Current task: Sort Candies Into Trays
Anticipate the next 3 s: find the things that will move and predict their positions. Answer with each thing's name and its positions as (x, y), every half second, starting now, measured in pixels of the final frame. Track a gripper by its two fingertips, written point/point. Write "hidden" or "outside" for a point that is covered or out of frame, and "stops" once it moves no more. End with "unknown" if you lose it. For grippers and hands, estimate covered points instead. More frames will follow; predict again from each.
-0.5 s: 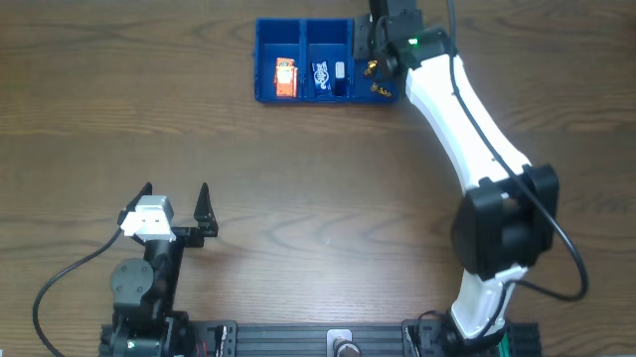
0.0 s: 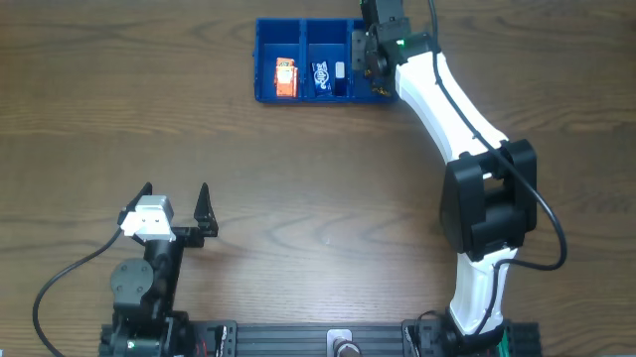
robot's right gripper: (357, 39)/(388, 39) (388, 14)/(445, 17) (471, 141)/(529, 152) (433, 178)/(485, 172) (427, 182)/(478, 176) stops

